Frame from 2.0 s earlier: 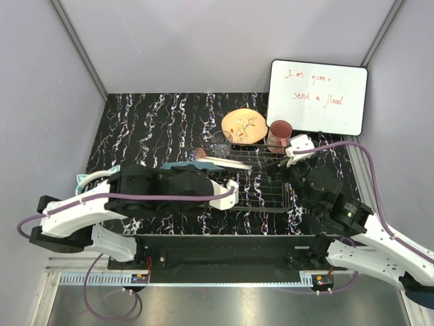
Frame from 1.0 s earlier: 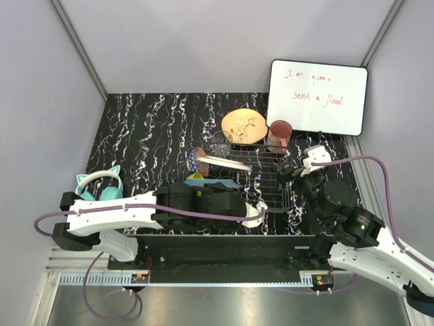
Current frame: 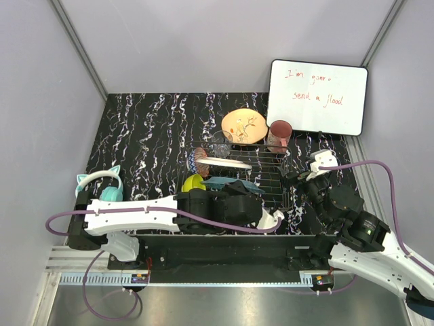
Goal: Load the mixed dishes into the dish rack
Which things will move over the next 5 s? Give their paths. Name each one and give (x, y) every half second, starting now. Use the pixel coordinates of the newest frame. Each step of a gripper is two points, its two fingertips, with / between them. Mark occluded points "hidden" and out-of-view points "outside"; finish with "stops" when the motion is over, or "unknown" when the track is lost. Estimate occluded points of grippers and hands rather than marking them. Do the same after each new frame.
blue plate: (233, 185) (228, 175) (221, 181) stops
robot's left gripper: (239, 183)/(239, 183) (231, 175)/(231, 176) (224, 186)/(224, 186) (227, 180)/(227, 181) (226, 180)/(226, 181) (225, 181)/(225, 182) (224, 184)/(224, 184) (222, 172)/(222, 181) (221, 157)/(221, 181) (181, 95)/(201, 122) (161, 93)/(182, 105)
robot's right gripper: (277, 167)/(304, 157) (277, 168)/(303, 158) (277, 169)/(303, 159) (277, 169)/(303, 159) (277, 169)/(303, 159) (276, 170)/(301, 159) (276, 170)/(302, 159) (276, 170)/(302, 159) (275, 170)/(301, 160) (255, 135)/(283, 126) (237, 87)/(261, 85)

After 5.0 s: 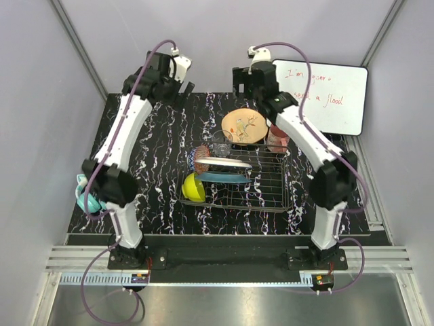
blue plate: (222, 178) (222, 178) (222, 178) (222, 178) (222, 178) (222, 178) (222, 179) (222, 180) (221, 185) (218, 194) (218, 196)
wire dish rack: (235, 177) (235, 177) (235, 177) (235, 177) (235, 177) (235, 177) (235, 178) (235, 179) (232, 184) (230, 191) (229, 192)
white plate: (223, 163) (223, 163) (223, 163) (223, 163) (223, 163) (223, 163) (223, 164) (223, 164) (221, 168) (218, 177) (217, 179)
blue and red patterned bowl: (199, 160) (199, 160) (199, 160) (199, 160) (199, 160) (199, 160) (198, 161) (198, 162) (196, 166) (193, 173) (193, 175)
yellow-green bowl: (194, 188) (194, 188) (194, 188) (194, 188) (194, 188) (194, 188) (194, 189) (193, 190) (192, 195) (188, 203) (188, 204)
robot's left gripper: (161, 93)/(182, 105) (183, 108)/(200, 115) (193, 120)/(208, 124) (197, 138)/(209, 141) (200, 146)/(211, 151) (198, 144)/(209, 149) (198, 137)/(209, 142) (197, 139)/(207, 144) (193, 153)/(203, 157) (189, 154)/(200, 159) (184, 103)/(199, 110)
robot's right gripper: (237, 87)/(260, 85) (245, 95)/(264, 98) (240, 103)/(257, 106) (239, 106)/(256, 109) (236, 115)/(255, 113) (237, 128)/(257, 124) (235, 139)/(255, 135) (233, 140)/(253, 137) (231, 149)/(250, 147) (231, 153)/(251, 150) (227, 110)/(248, 108)

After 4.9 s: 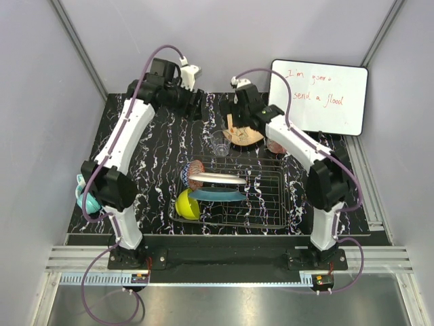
cream plate with bird pattern: (244, 126) (244, 126) (244, 126) (244, 126) (243, 129) (241, 138) (241, 145) (241, 145) (241, 145) (235, 145) (223, 142)
clear drinking glass: (221, 143) (221, 143) (221, 143) (221, 143) (220, 144) (215, 149) (211, 153) (211, 153) (211, 153) (205, 154) (197, 154)
robot's left gripper: (187, 111)/(201, 118) (183, 117)/(197, 122) (184, 129)/(197, 132) (184, 128)/(196, 131) stops
robot's right gripper: (224, 124)/(245, 120) (232, 117)/(251, 114) (242, 102)/(261, 102) (240, 110)/(259, 110) (238, 111)/(256, 111) (222, 119)/(240, 118) (219, 126)/(237, 124) (235, 118)/(255, 116) (237, 127)/(256, 124) (241, 136)/(257, 133) (243, 135)/(244, 135)

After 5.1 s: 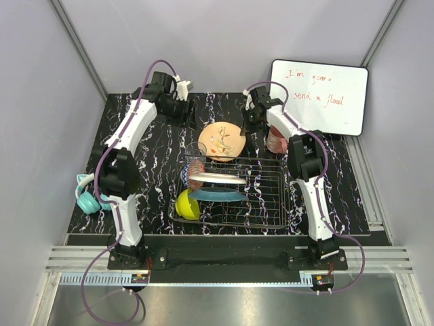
cream plate with bird pattern: (222, 141) (223, 139) (225, 137) (228, 136) (231, 136) (230, 138) (229, 140) (225, 142) (224, 141) (227, 139) (238, 145)
robot's left gripper: (184, 127)/(196, 129) (183, 126)/(195, 128) (185, 124)/(198, 126) (203, 111)/(214, 115) (211, 106)/(221, 110) (215, 120)/(219, 123) (220, 127)/(225, 130) (213, 117)/(220, 119) (214, 110)/(217, 113) (214, 113)/(216, 115) (225, 137)/(228, 138)
robot's right gripper: (243, 135)/(243, 135) (242, 134)/(242, 134) (250, 122)/(250, 122) (248, 124)/(248, 124) (247, 119)/(247, 119) (247, 125)/(247, 125) (246, 125)/(246, 125) (243, 125)/(243, 125) (242, 126)/(242, 126) (242, 118)/(242, 118) (239, 106)/(239, 106)

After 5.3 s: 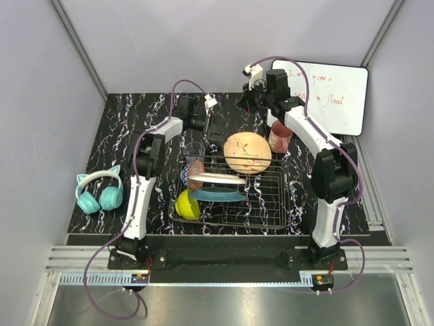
cream plate with bird pattern: (248, 153) (244, 153) (243, 154) (246, 154) (246, 154) (242, 153) (233, 151) (220, 149) (211, 151) (217, 146) (226, 132)
clear drinking glass: (195, 154) (195, 154) (195, 154) (195, 154) (195, 154) (195, 154) (193, 154) (187, 154) (176, 155) stops
robot's left gripper: (226, 139)/(227, 140) (222, 137)/(226, 140) (222, 137)/(227, 141) (228, 141)/(232, 145) (222, 144)/(222, 144) (215, 136)/(215, 136) (213, 127)/(213, 128) (209, 127)/(210, 127) (209, 134)/(210, 134) (203, 114)/(203, 115) (197, 110)/(197, 110)
robot's right gripper: (238, 105)/(238, 105) (248, 121)/(256, 119) (253, 145)/(264, 145) (258, 158)/(272, 158) (257, 159)/(271, 161) (253, 162)/(268, 163) (241, 160)/(256, 160) (234, 150)/(243, 151) (230, 152)/(230, 152) (241, 141)/(241, 141) (245, 131)/(245, 131)

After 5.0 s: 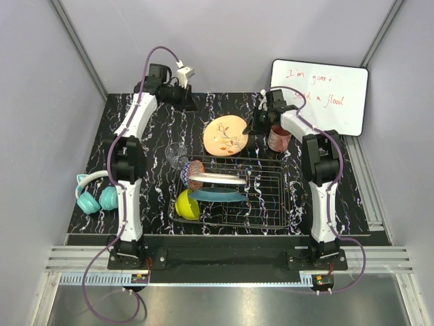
cream plate with bird pattern: (226, 135) (225, 101) (241, 127) (251, 162) (258, 185) (242, 179) (205, 186) (208, 208) (216, 204) (222, 208) (228, 209)
robot's left gripper: (197, 109)/(197, 109) (186, 108)/(186, 108) (170, 114)/(175, 115) (151, 130)/(170, 135) (144, 147)/(165, 152) (137, 145)/(159, 152) (127, 137)/(151, 148) (125, 141)/(149, 154) (125, 145)/(149, 156) (123, 145)/(148, 157) (126, 151)/(150, 163)
robot's right gripper: (245, 133)/(245, 133) (246, 97)/(246, 97) (273, 110)/(273, 110) (278, 156)/(278, 156) (285, 169)/(285, 169) (274, 158)/(274, 158) (212, 153)/(212, 153) (208, 200)/(208, 200) (216, 199)/(216, 199) (220, 206)/(220, 206) (224, 208)/(224, 208)

